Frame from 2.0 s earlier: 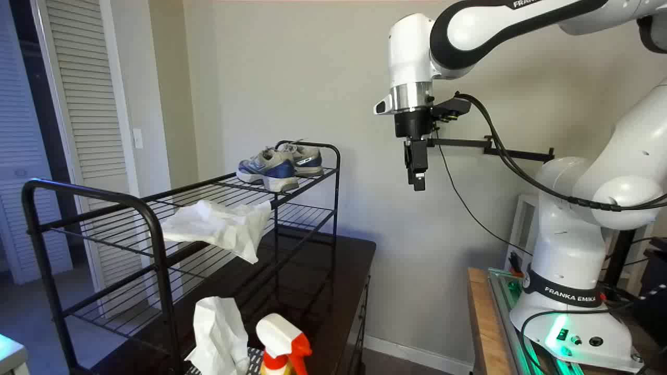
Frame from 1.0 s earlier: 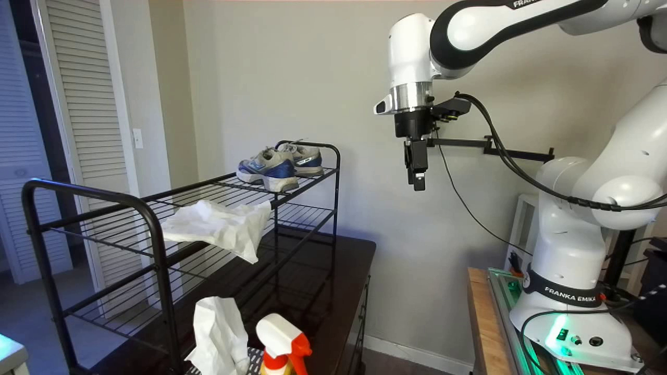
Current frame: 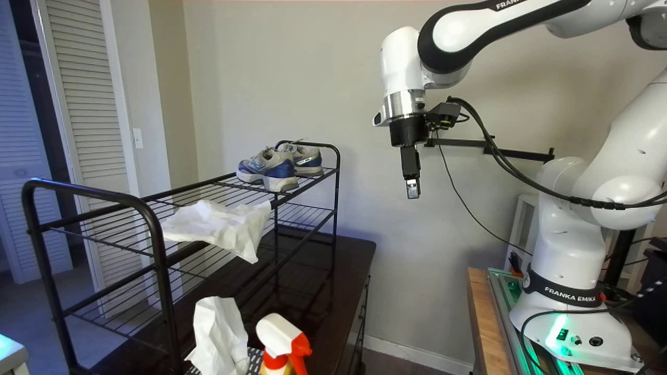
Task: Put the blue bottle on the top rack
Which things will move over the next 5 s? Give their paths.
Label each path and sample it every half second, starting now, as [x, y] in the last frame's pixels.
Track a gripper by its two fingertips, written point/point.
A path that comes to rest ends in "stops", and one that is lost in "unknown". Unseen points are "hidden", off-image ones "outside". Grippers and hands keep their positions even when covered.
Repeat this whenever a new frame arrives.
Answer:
gripper: [415, 195]/[413, 198] [408, 215]/[391, 215] [400, 240]/[375, 239] [400, 240]/[374, 239] [385, 255]/[350, 252] [378, 280]/[337, 278] [374, 300]/[329, 300] [347, 307]/[302, 301] [357, 313]/[310, 311] [364, 330]/[313, 329] [368, 341]/[315, 340]

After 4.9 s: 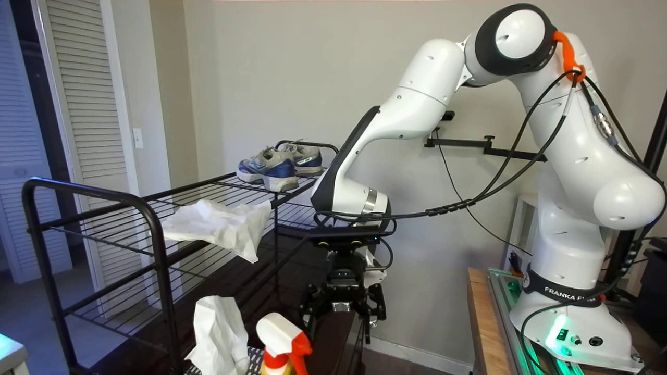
blue spray bottle: [282, 356] [282, 356] [282, 356] [279, 361] [277, 363] [277, 363] [277, 363] [277, 363] [284, 363] [289, 362] [296, 349]
gripper: [369, 341]/[315, 341] [360, 338]/[308, 334] [350, 343]/[297, 337] [338, 366]/[279, 360] [318, 374]/[261, 364] outside/[249, 372] outside outside outside outside outside

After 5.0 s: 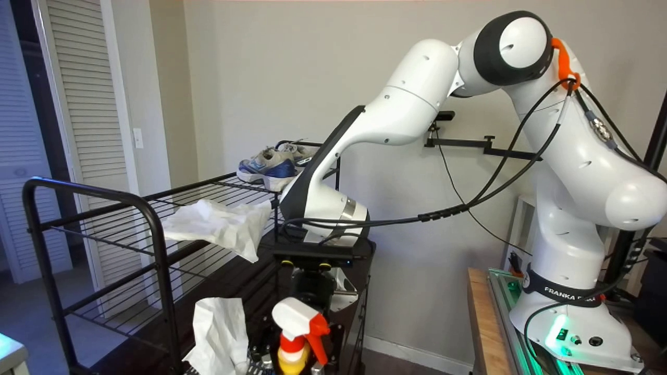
blue spray bottle: [296, 349] [301, 323] [331, 285] [335, 289] [311, 271] [291, 234] [279, 196] [265, 163] [254, 153] [243, 165] [230, 158]
loose white tissue: [221, 226] [221, 226] [221, 226] [221, 226] [221, 226] [221, 226] [221, 226] [221, 226] [218, 226] [210, 223] [203, 218]
gripper: outside [305, 324]/[285, 322] [342, 262]/[322, 265] [348, 264]/[328, 268] [314, 264]/[296, 263] [293, 209]/[277, 207] [274, 165]/[260, 164] [259, 135]/[246, 134] [251, 123]/[239, 122] [229, 140]/[220, 137] [215, 135]/[209, 132]

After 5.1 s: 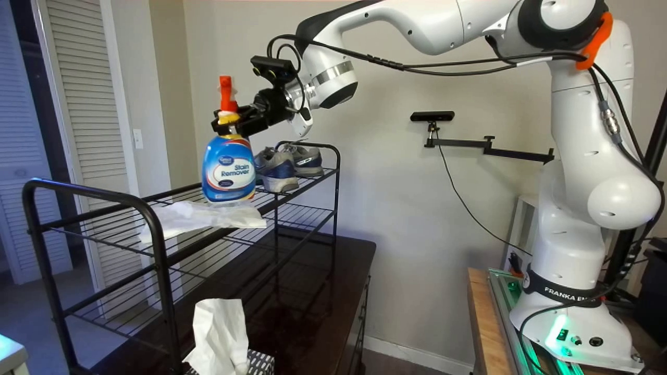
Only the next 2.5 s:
blue spray bottle: [228, 157] [223, 158] [218, 159] stops
gripper: [213, 135]/[208, 131] [205, 137]/[202, 135] [199, 132]/[196, 130] [200, 113]/[195, 110] [205, 131]/[198, 126] [218, 130]/[209, 121]

